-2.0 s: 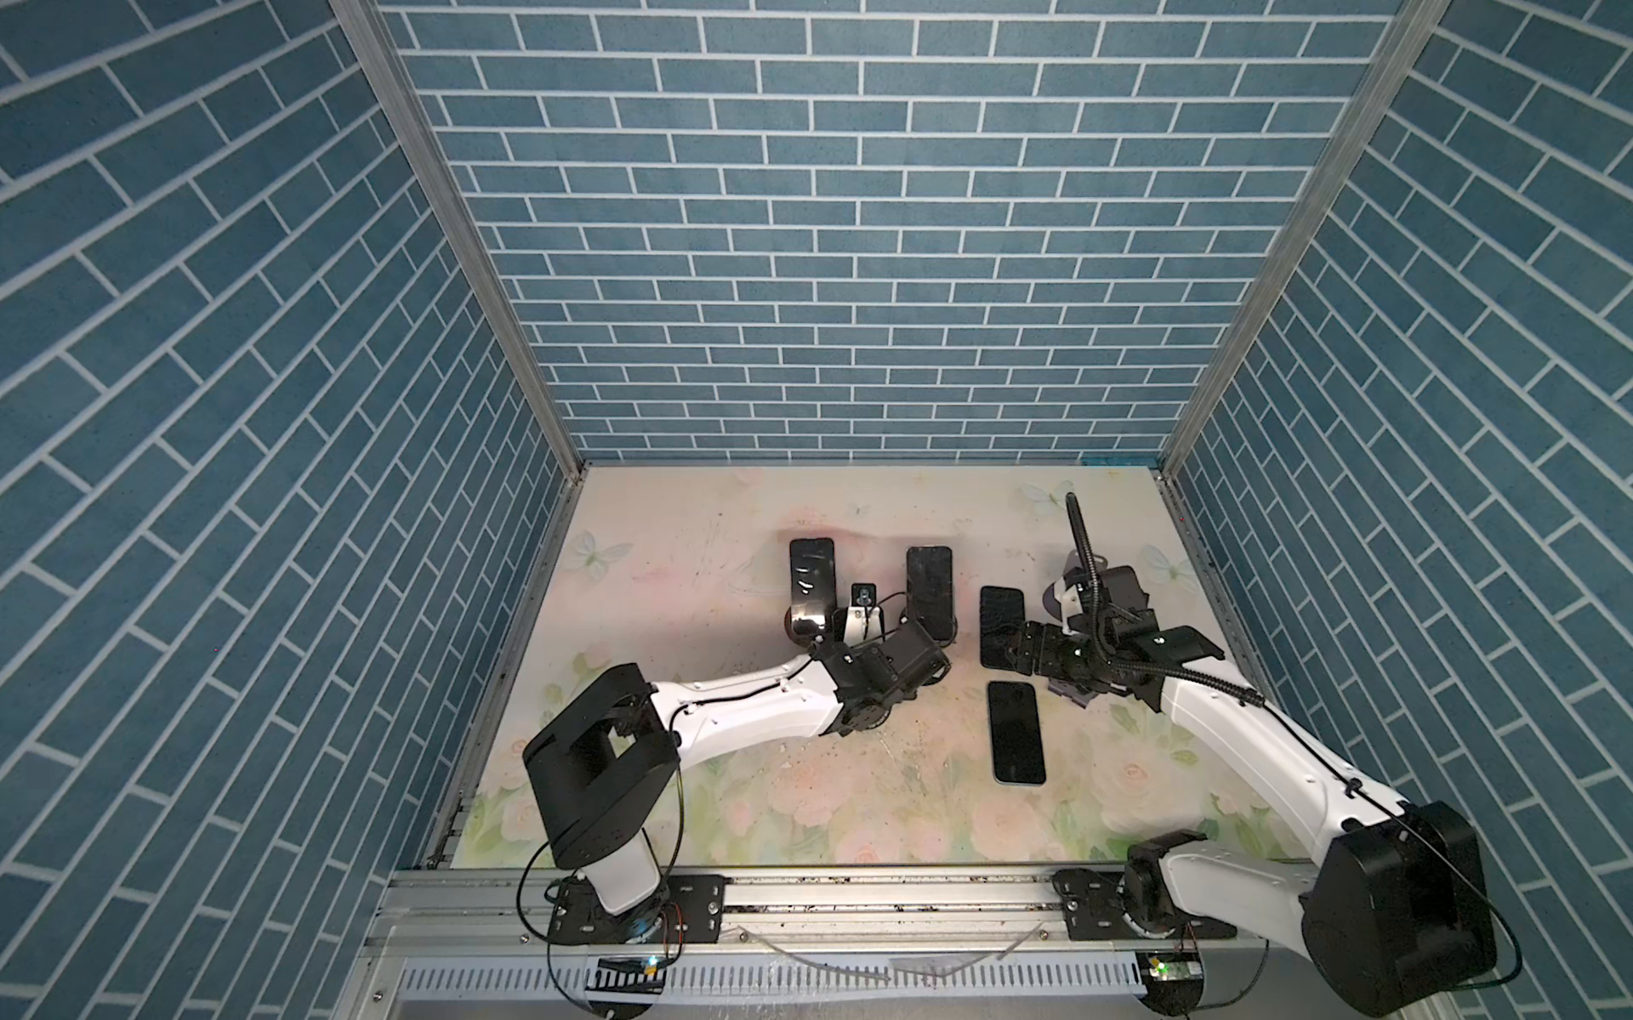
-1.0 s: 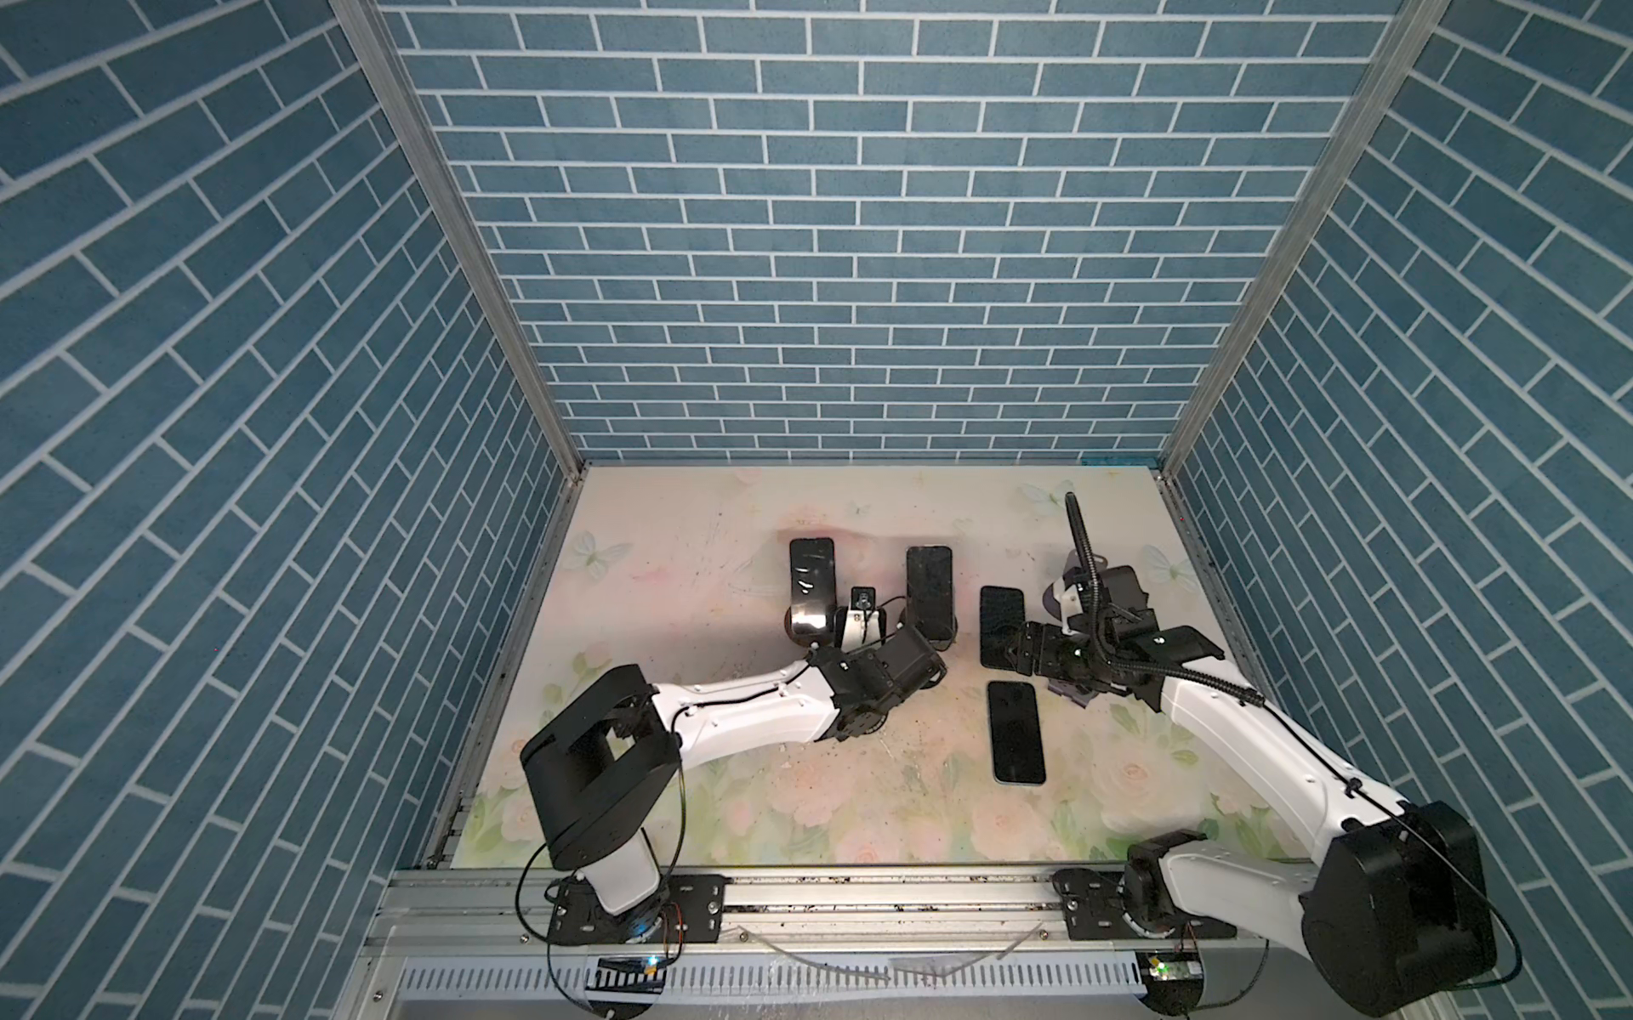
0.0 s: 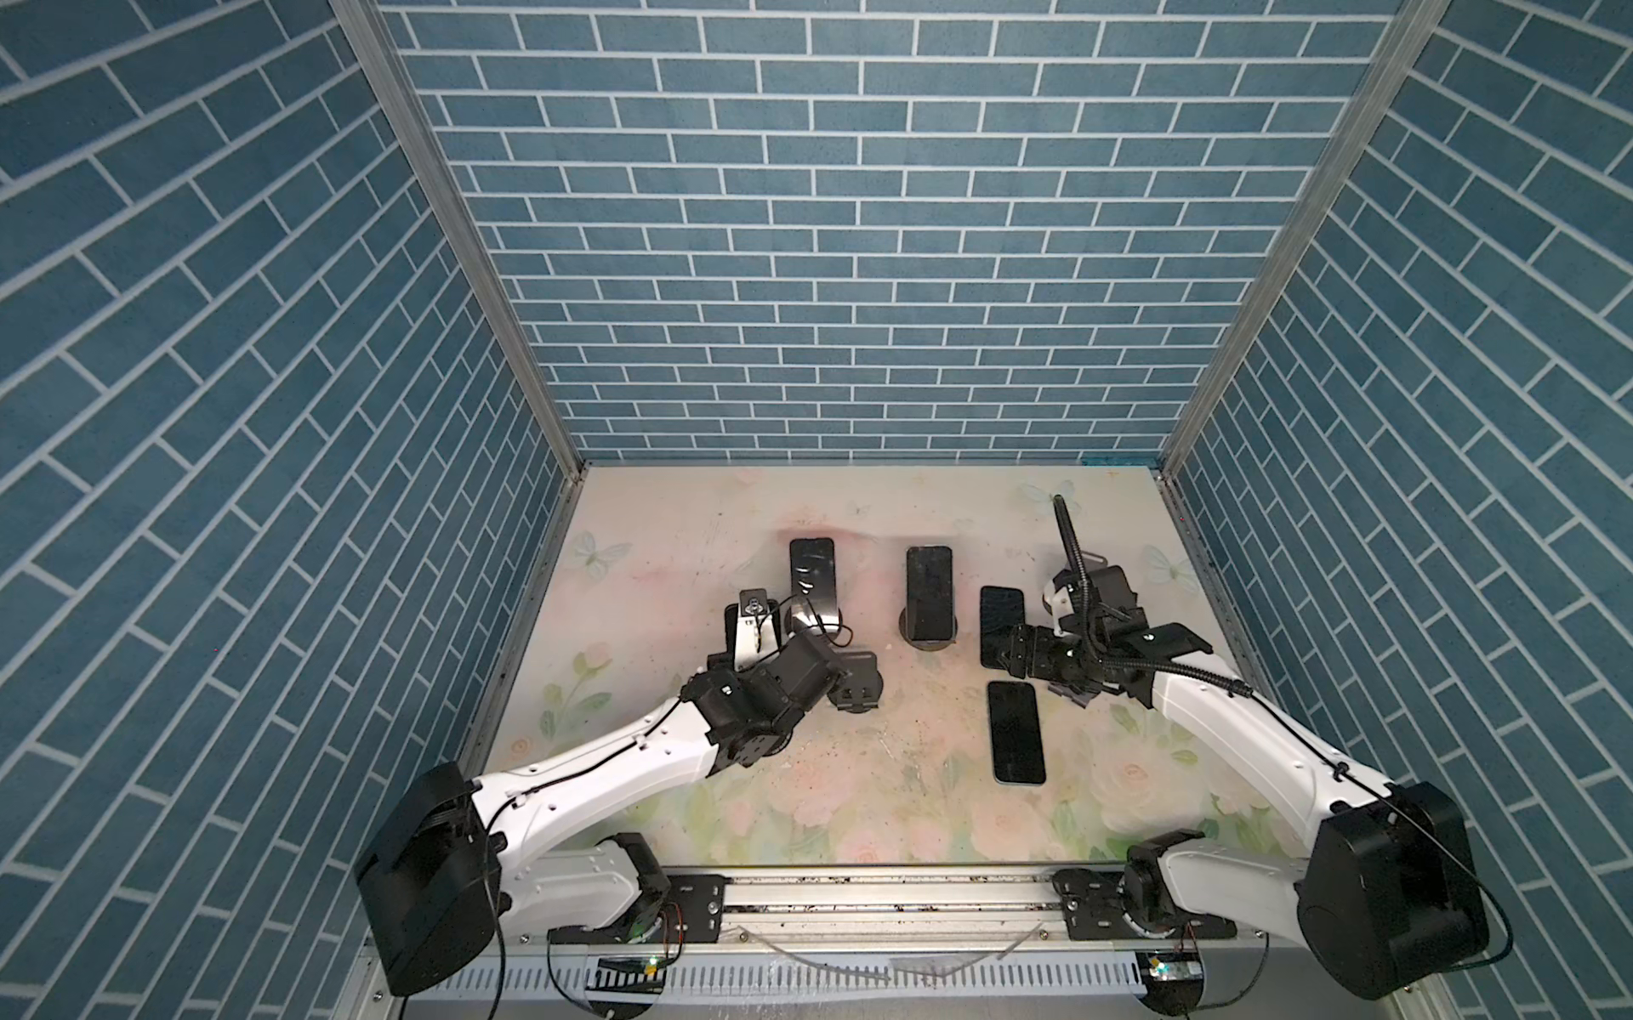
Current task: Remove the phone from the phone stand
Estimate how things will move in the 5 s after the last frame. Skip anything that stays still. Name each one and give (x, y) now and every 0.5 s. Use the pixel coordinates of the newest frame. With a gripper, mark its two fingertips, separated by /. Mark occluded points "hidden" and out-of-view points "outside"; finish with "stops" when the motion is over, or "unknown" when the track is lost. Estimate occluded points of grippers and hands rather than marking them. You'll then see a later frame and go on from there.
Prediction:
robot's left gripper: (729, 657)/(782, 651) (704, 691)/(754, 684) (728, 671)/(776, 670) (718, 672)/(766, 671) (717, 674)/(763, 671) (713, 673)/(764, 671) (710, 675)/(762, 673) (707, 663)/(763, 659) (707, 665)/(763, 658) (707, 662)/(765, 653) (696, 676)/(755, 665)
robot's right gripper: (999, 656)/(1047, 667) (987, 651)/(1035, 660) (982, 650)/(1030, 658) (980, 651)/(1029, 657) (975, 652)/(1024, 657) (975, 652)/(1024, 658) (974, 653)/(1023, 658) (973, 654)/(1023, 658) (964, 658)/(1014, 662) (914, 660)/(964, 657) (852, 659)/(912, 648)

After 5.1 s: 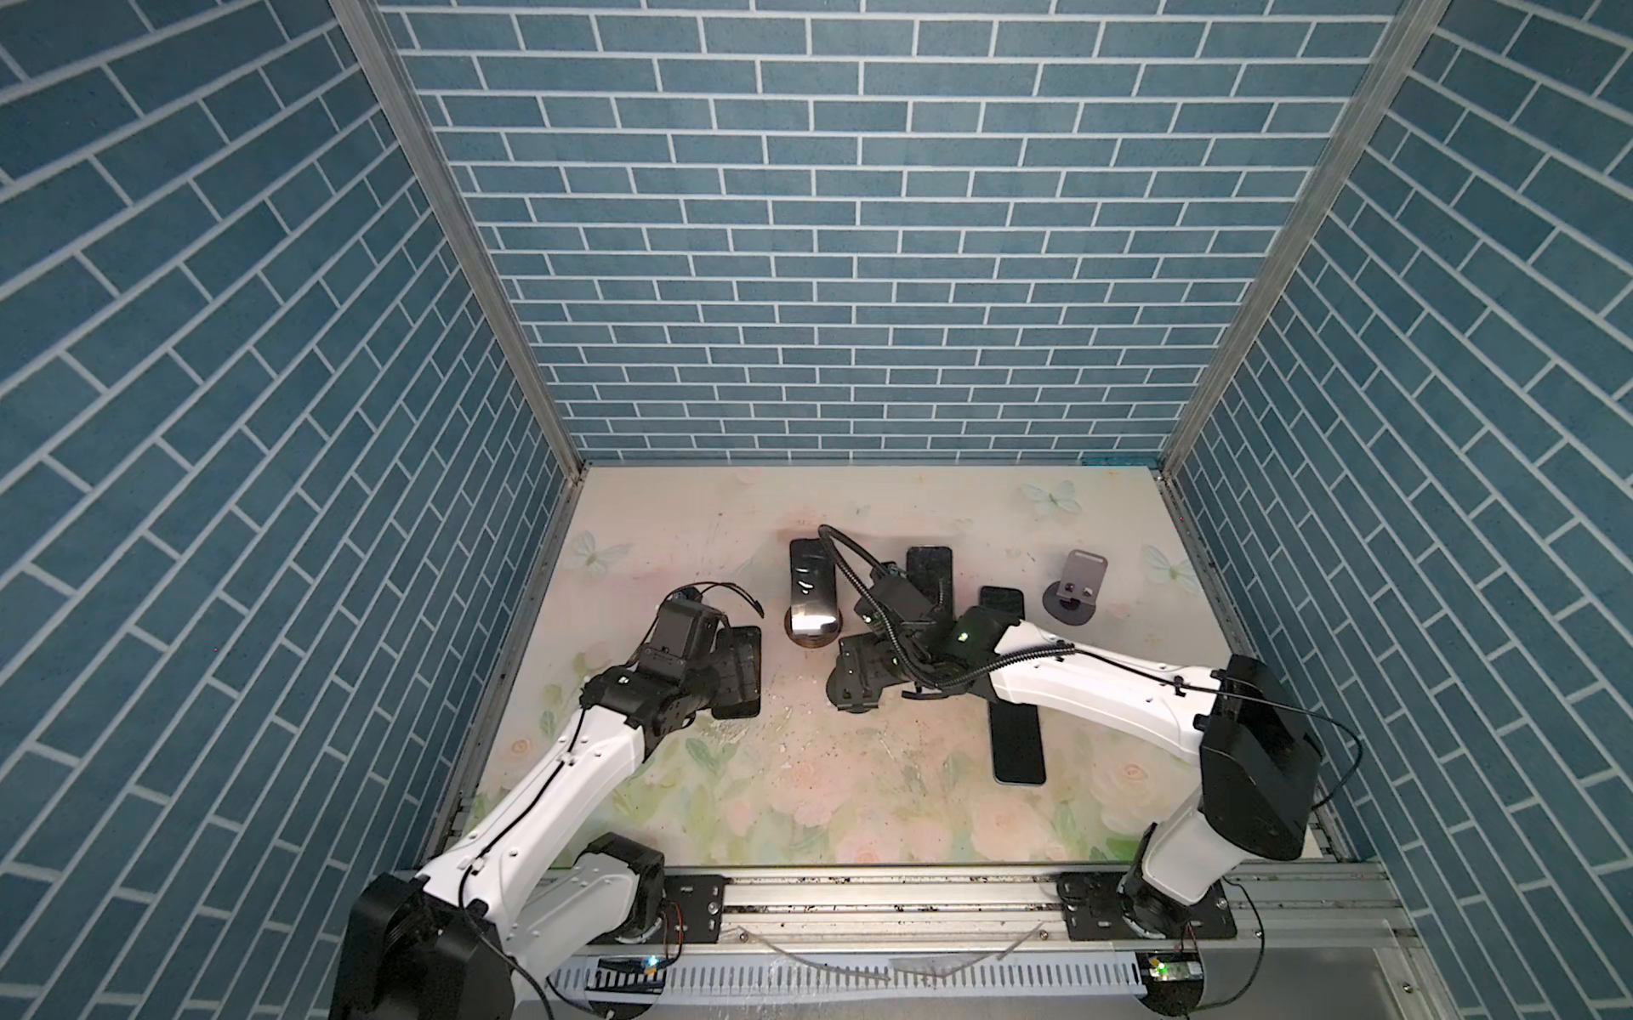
dark grey phone stand: (855, 681) (855, 681) (857, 681) (867, 661) (910, 631) (1021, 604) (1086, 597) (1128, 630) (1133, 651) stops
robot's left gripper: (694, 678)/(753, 667) (689, 685)/(748, 674) (688, 687)/(747, 675) (691, 686)/(750, 675) (693, 687)/(752, 676) (710, 673)/(768, 666) (740, 670)/(799, 671) (755, 663)/(814, 668) (756, 658)/(816, 662) (753, 655)/(815, 659) (745, 647)/(809, 650)
robot's right gripper: (844, 658)/(904, 646) (828, 660)/(886, 650) (838, 666)/(880, 660) (842, 661)/(878, 656) (898, 597)/(936, 596) (1010, 582)/(1050, 588) (1081, 577)/(1122, 589) (1122, 604)/(1159, 622) (1128, 624)/(1163, 645) (1123, 623)/(1163, 647) (1126, 607)/(1186, 644)

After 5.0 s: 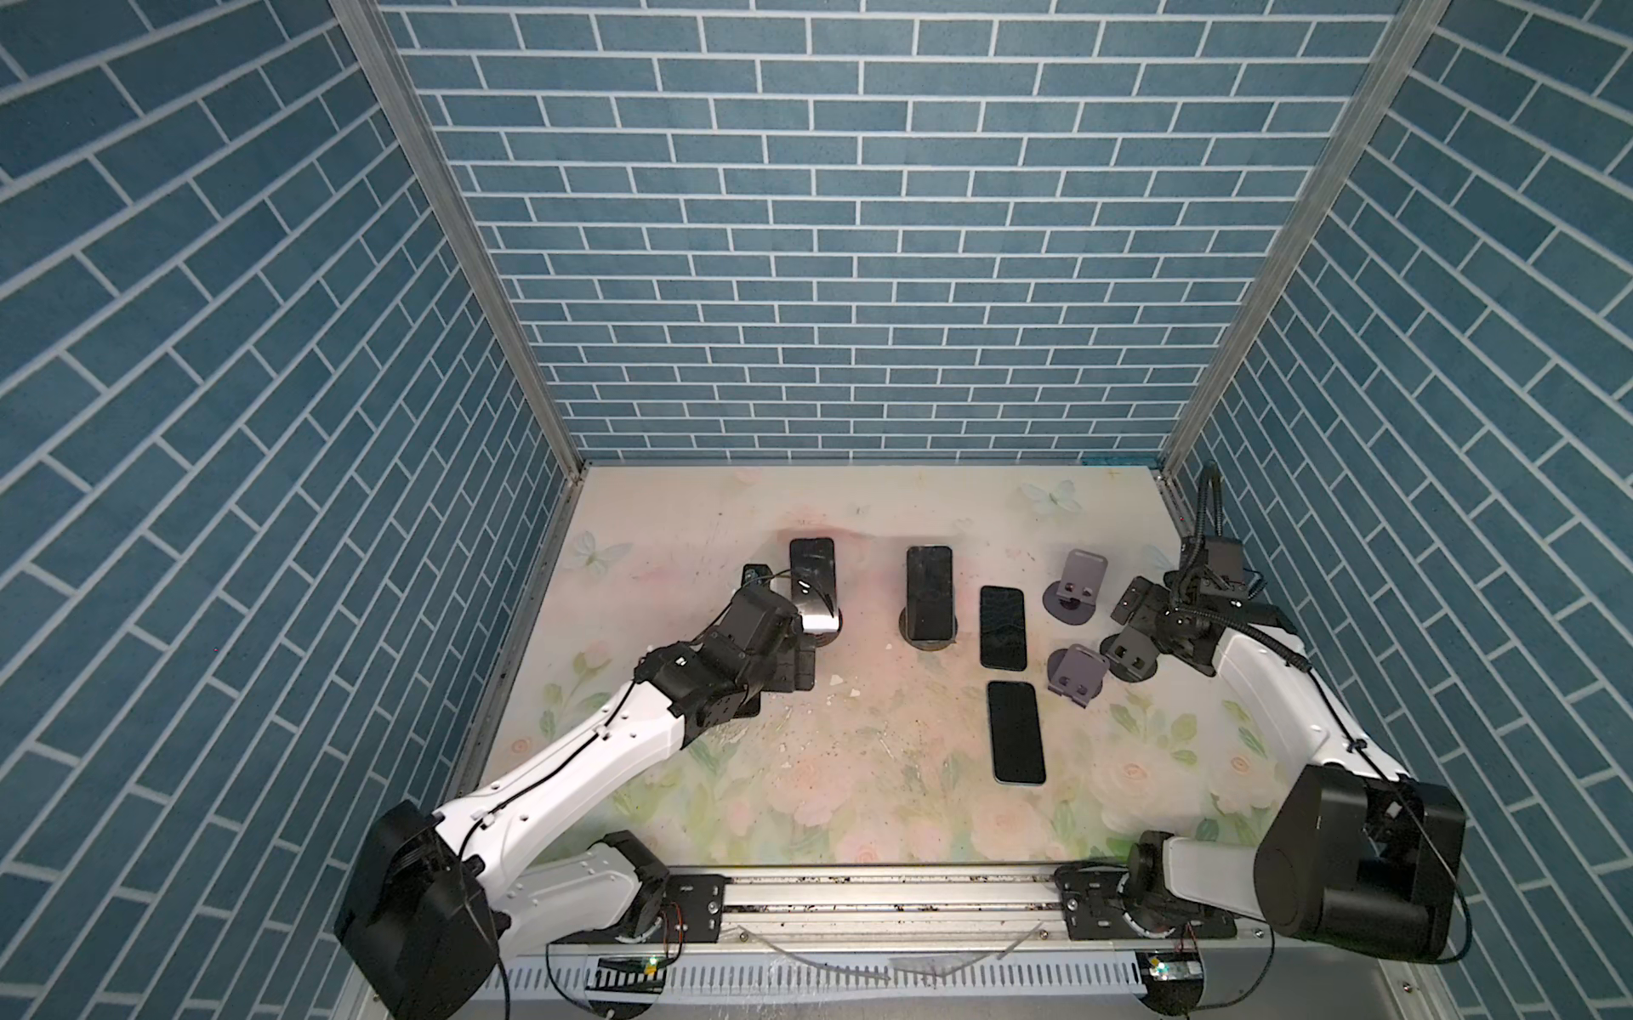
glossy black smartphone: (814, 586) (814, 586) (814, 586) (814, 586) (814, 586) (817, 584) (820, 580) (828, 567) (828, 554) (809, 570) (785, 629)
robot's left gripper: (744, 647)/(808, 650) (743, 620)/(810, 625) (760, 594)/(826, 599) (785, 581)/(846, 582) (787, 583)/(844, 580) (792, 589)/(836, 586) (797, 583)/(842, 581) (807, 565)/(852, 565) (807, 547)/(854, 548) (786, 559)/(836, 560) (759, 623)/(810, 623)
robot's right gripper: (1127, 608)/(1187, 644) (1081, 586)/(1143, 614) (1013, 605)/(1074, 621) (1008, 606)/(1069, 623) (1007, 610)/(1067, 627) (1005, 613)/(1065, 630) (1003, 616)/(1063, 633) stops

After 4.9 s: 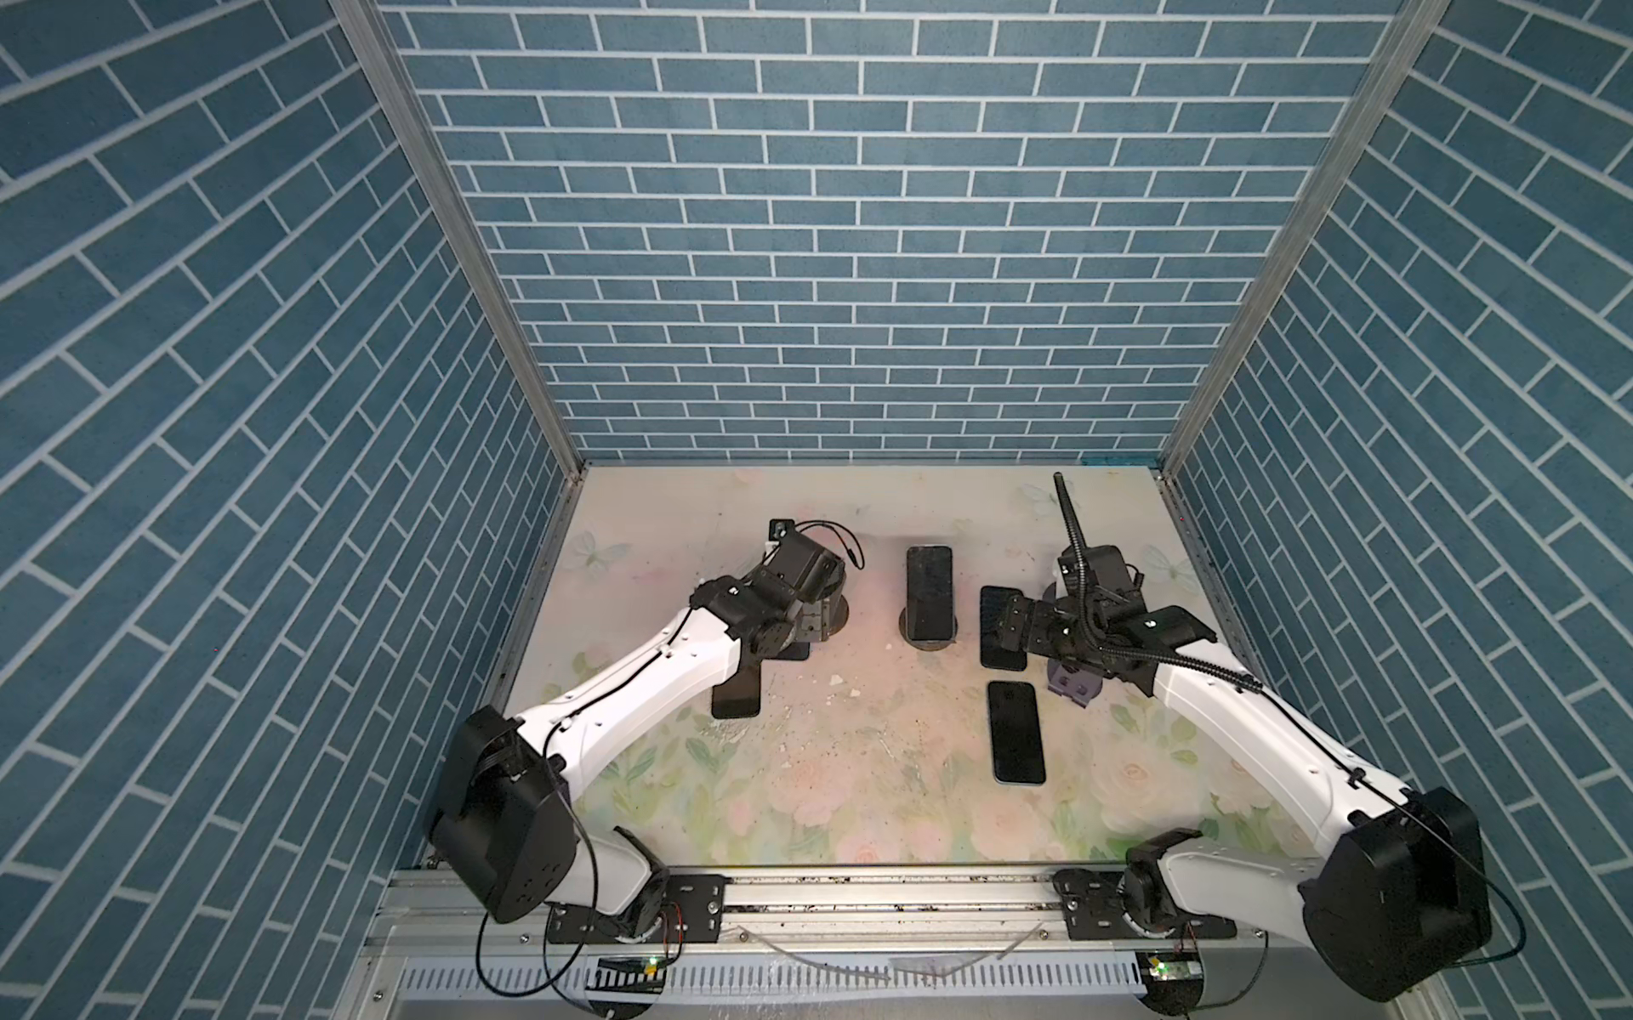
glossy black smartphone: (788, 615) (777, 676) (782, 711) (794, 703) stops
robot's left gripper: (763, 607)/(815, 608) (750, 674)/(801, 671) (757, 712)/(806, 709) (770, 702)/(818, 702) stops

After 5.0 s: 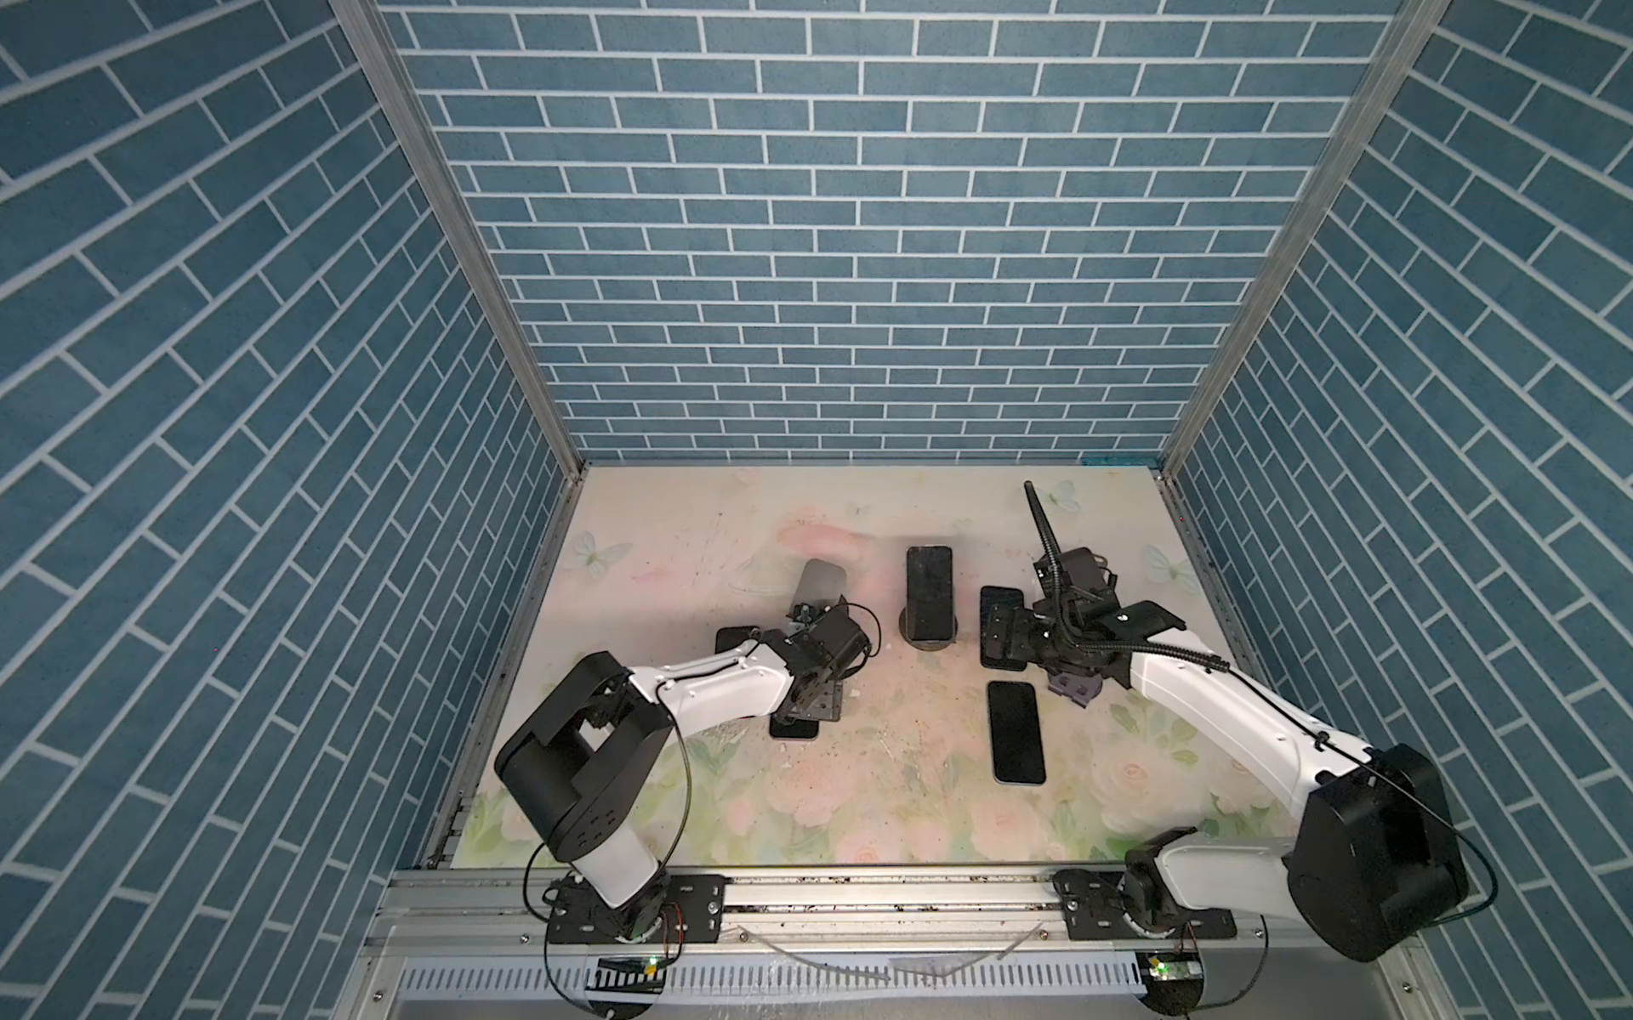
black smartphone: (929, 592) (929, 592) (929, 592) (929, 592) (929, 592) (929, 592) (931, 591) (929, 587) (910, 595) (885, 630) (870, 668)
robot's left gripper: (769, 693)/(822, 698) (780, 669)/(836, 674) (781, 667)/(838, 672) (760, 664)/(821, 667) (756, 667)/(819, 671) (756, 668)/(819, 673) (758, 668)/(820, 673) (758, 669)/(821, 673) (749, 664)/(813, 667) (725, 657)/(793, 657) (704, 662)/(775, 660)
robot's right gripper: (982, 636)/(1041, 650) (958, 623)/(1017, 633) (921, 589)/(980, 594) (903, 573)/(962, 574) (903, 572)/(961, 570) (905, 570)/(957, 568) (908, 572)/(952, 570) (906, 569)/(951, 567) (890, 562)/(935, 560) (853, 615)/(898, 608) (844, 644)/(889, 641)

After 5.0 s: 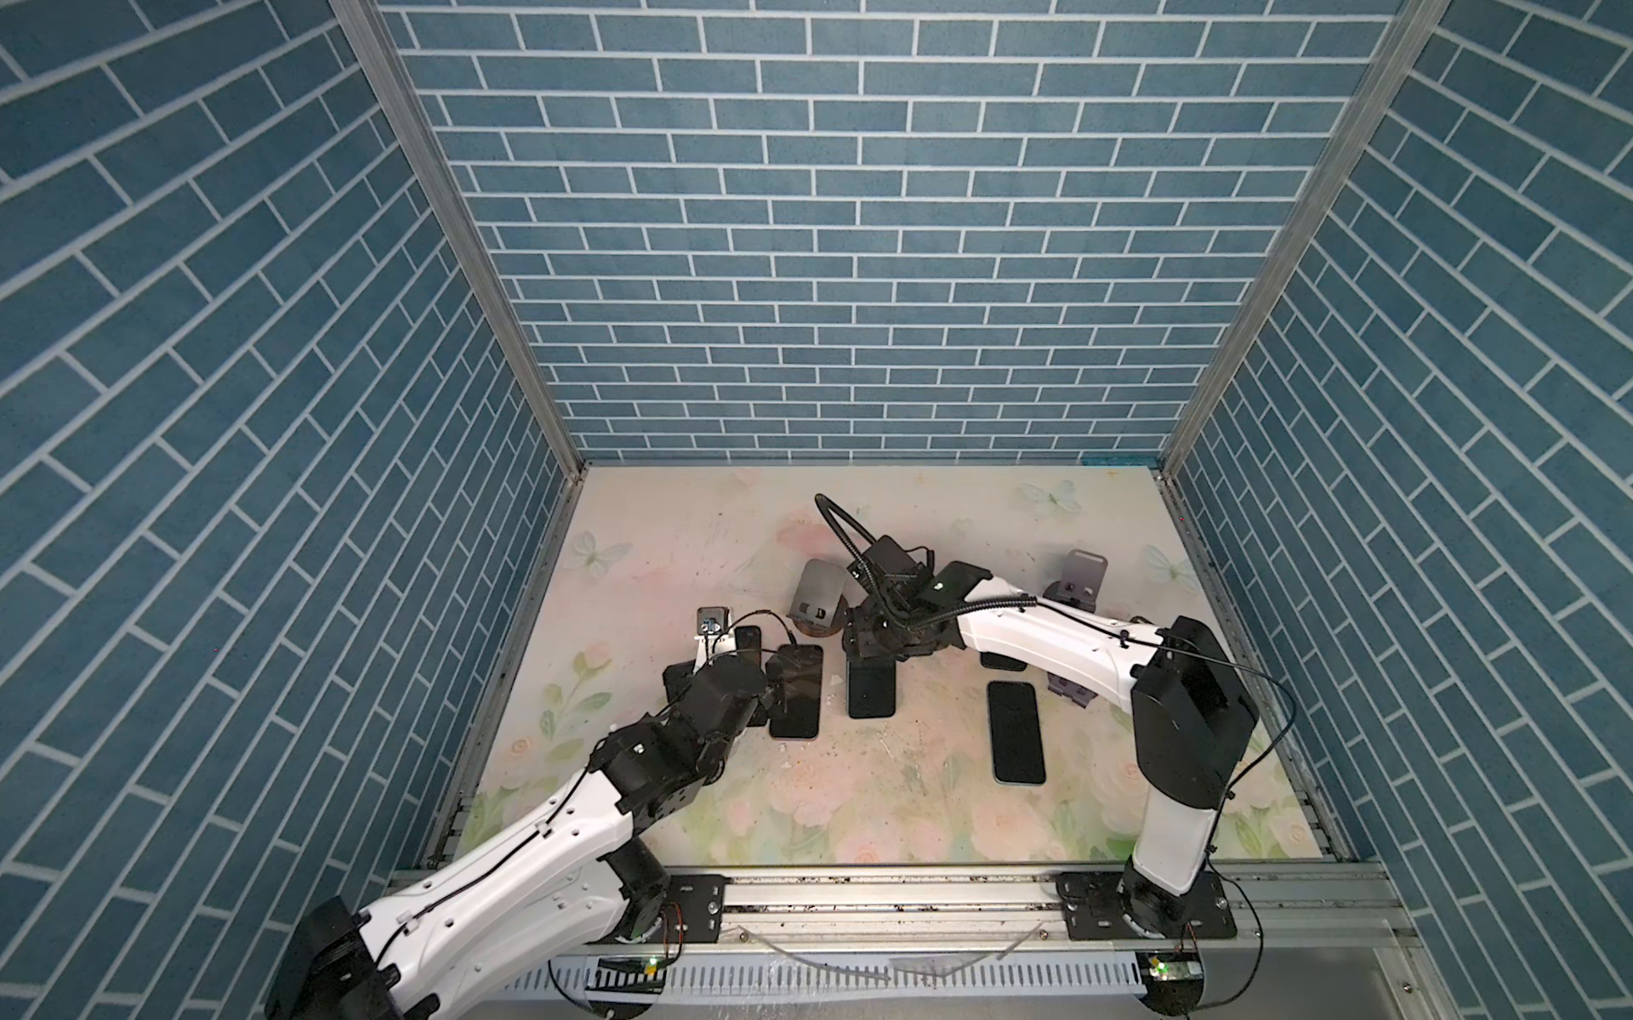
robot's left gripper: (704, 662)/(775, 660) (699, 665)/(770, 663) (694, 672)/(765, 669) (691, 678)/(761, 675) (689, 684)/(759, 681) (690, 684)/(759, 681) (690, 684)/(760, 680) (685, 685)/(756, 681) (672, 666)/(745, 660) (610, 639)/(687, 622) (604, 646)/(678, 631)
robot's right gripper: (844, 644)/(889, 641) (840, 665)/(885, 664) (842, 677)/(886, 677) (840, 672)/(884, 674) (846, 664)/(889, 668) (847, 662)/(890, 665) (844, 660)/(893, 663) (850, 653)/(901, 652) (937, 603)/(1001, 597) (1087, 600)/(1156, 610) (1086, 596)/(1151, 604)

